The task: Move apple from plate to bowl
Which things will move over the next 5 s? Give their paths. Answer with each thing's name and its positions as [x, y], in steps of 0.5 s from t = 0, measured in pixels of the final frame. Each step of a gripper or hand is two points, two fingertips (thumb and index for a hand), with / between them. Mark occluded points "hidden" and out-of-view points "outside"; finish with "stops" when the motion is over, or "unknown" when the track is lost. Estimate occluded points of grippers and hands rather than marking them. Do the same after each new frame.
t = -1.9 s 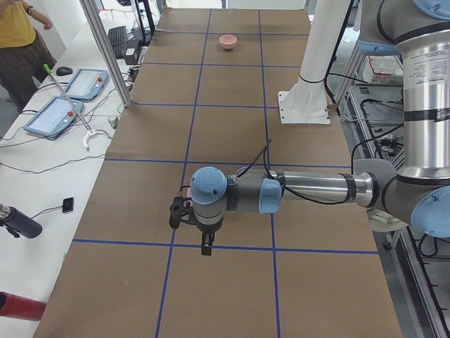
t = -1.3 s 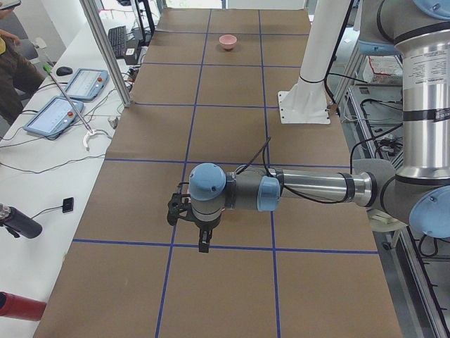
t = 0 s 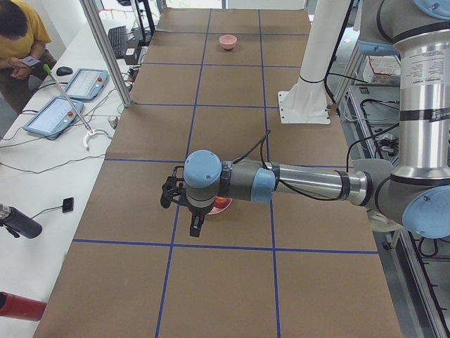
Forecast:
small pink bowl: [228, 42] [228, 42] [228, 42] [228, 42] [228, 42] [228, 42] [218, 43] [206, 44] [205, 61] [212, 81] [218, 94]
smartphone: [30, 61] [25, 54] [35, 49] [55, 46] [71, 43] [77, 43] stops
hand on the left: [25, 62]/[29, 67] [21, 56]/[26, 60] [31, 56]/[36, 60] [51, 61]/[57, 64] [67, 64]/[72, 68] stops
hand on the right: [25, 69]/[20, 75] [25, 53]/[22, 58] [34, 45]/[34, 48] [50, 41]/[54, 41] [63, 35]/[70, 33] [71, 23]/[78, 21] [87, 23]/[94, 22] [105, 25]/[111, 26] stops
robot's right gripper: [221, 3]/outside [224, 8]/[223, 5] [223, 24]/[223, 20] [224, 35]/[224, 30] [228, 40]/[227, 36] [229, 42]/[228, 40] [224, 40]/[224, 39] [209, 41]/[209, 41] [207, 58]/[207, 58] [216, 81]/[216, 81] [221, 91]/[221, 91]

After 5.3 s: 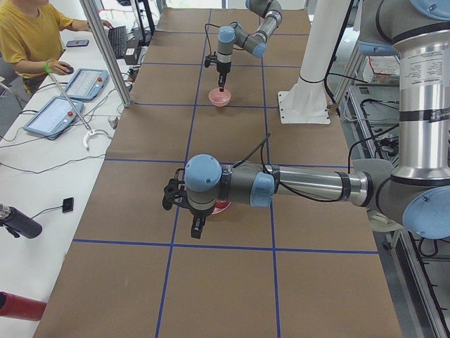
hand on the left: [68, 66]/[73, 69] [68, 66]/[73, 69] [67, 66]/[72, 69] [67, 66]/[72, 69] [67, 66]/[72, 69] [66, 66]/[71, 69] [66, 62]/[71, 64] [68, 49]/[73, 48] [69, 44]/[74, 41] stops
robot's left gripper: [198, 232]/[204, 207] [198, 232]/[204, 207] [197, 231]/[204, 206] [188, 207]/[197, 184] [186, 196]/[194, 175] [187, 197]/[194, 176] [199, 198]/[206, 179] [218, 203]/[222, 184] [218, 204]/[223, 186] [217, 204]/[222, 187] [217, 207]/[221, 189]
robot's right gripper: [223, 93]/[223, 93] [225, 96]/[225, 95] [219, 88]/[221, 82] [205, 54]/[208, 47] [210, 26]/[210, 20] [227, 10]/[225, 3] [235, 7]/[233, 1] stops

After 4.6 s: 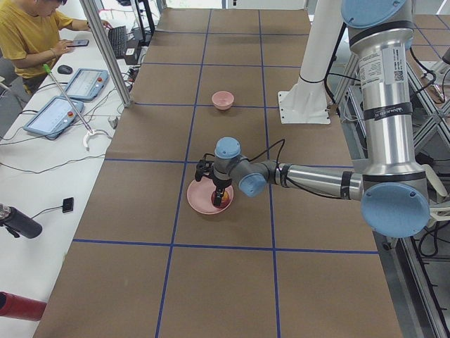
red apple: [220, 199] [220, 199] [220, 199] [220, 198] [221, 196] [221, 181] [220, 147] [219, 116] [218, 99] [220, 95] [223, 96]
hand on the right: [106, 26]/[112, 27] [106, 26]/[112, 27] [106, 26]/[112, 27] [106, 26]/[112, 27] [106, 26]/[112, 27] [106, 26]/[112, 27] [106, 26]/[112, 27] [106, 26]/[112, 27] [106, 26]/[112, 27] [95, 30]/[102, 31] [80, 35]/[89, 37]
robot's left gripper: [217, 205]/[222, 187] [217, 207]/[222, 190] [217, 207]/[222, 190] [215, 207]/[220, 190] [215, 206]/[220, 191] [215, 198]/[219, 183] [206, 161]/[210, 148] [217, 120]/[219, 110] [217, 101]/[217, 92] [219, 101]/[219, 92] [222, 102]/[222, 93]

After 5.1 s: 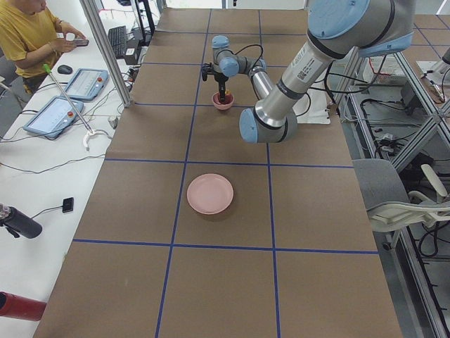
hand on the left: [71, 42]/[76, 44] [69, 52]/[74, 55] [67, 63]/[73, 66] [65, 65]/[70, 68] [63, 63]/[68, 66] [60, 62]/[65, 64] [49, 69]/[52, 73] [38, 75]/[39, 80] [38, 68]/[39, 76] [37, 62]/[38, 71] [35, 58]/[35, 69]
hand on the right: [75, 37]/[85, 38] [74, 32]/[82, 32] [72, 27]/[79, 25] [73, 23]/[79, 21] [74, 19]/[80, 17] [76, 16]/[81, 14] [67, 34]/[71, 35] [58, 54]/[60, 56] stops
robot's left gripper: [222, 102]/[222, 94] [221, 104]/[221, 95] [221, 104]/[221, 94] [221, 101]/[221, 90] [217, 113]/[219, 101] [198, 138]/[203, 124] [187, 189]/[196, 171] [204, 237]/[212, 214] [213, 247]/[219, 221] stops

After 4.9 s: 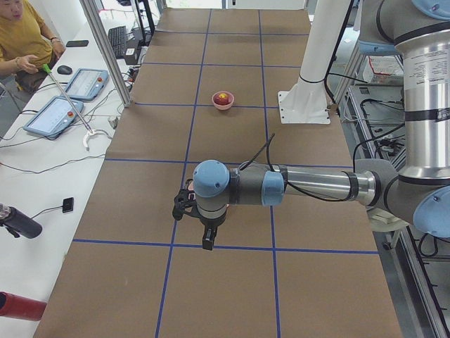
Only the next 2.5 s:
reacher stick with green handle: [74, 108] [66, 107] [58, 107] [55, 107] stops
hand on the left: [37, 57]/[38, 68] [28, 61]/[28, 70] [18, 66]/[18, 73] [21, 68]/[23, 74] [30, 69]/[34, 76] [38, 70]/[45, 78]
hand on the right: [56, 54]/[59, 58] [51, 47]/[54, 51] [45, 40]/[49, 45] [51, 38]/[56, 41] [61, 39]/[68, 39] [72, 39]/[81, 37]

